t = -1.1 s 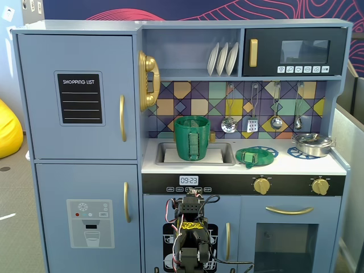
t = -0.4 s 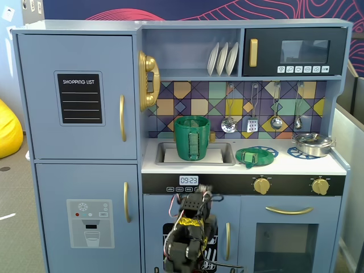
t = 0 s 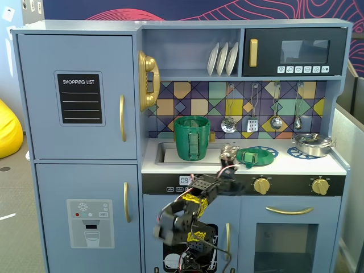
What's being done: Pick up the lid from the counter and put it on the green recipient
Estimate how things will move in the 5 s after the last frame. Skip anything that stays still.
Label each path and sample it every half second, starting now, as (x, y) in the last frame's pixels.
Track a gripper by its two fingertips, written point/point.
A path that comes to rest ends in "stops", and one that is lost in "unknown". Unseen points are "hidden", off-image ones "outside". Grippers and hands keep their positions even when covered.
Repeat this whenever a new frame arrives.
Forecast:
green round lid: (255, 156) (255, 156) (255, 156) (252, 154) (237, 139) (215, 116) (198, 115) (193, 119) stops
black robot gripper: (231, 182)/(242, 184) (242, 160)/(259, 163) (246, 157)/(259, 159) (245, 154)/(256, 155) (231, 139)/(242, 140) (210, 116)/(221, 117) (195, 115)/(206, 115) (191, 119)/(202, 120) (190, 120)/(203, 120) (188, 120)/(206, 121) (185, 134)/(201, 135)

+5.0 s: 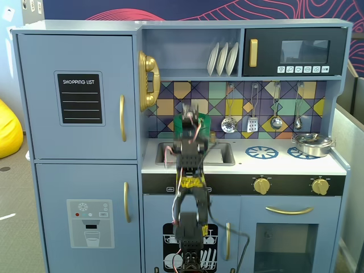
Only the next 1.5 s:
black robot gripper: (185, 134)/(201, 135) (191, 199)/(197, 199) (192, 213)/(196, 213) (192, 214)/(196, 214)

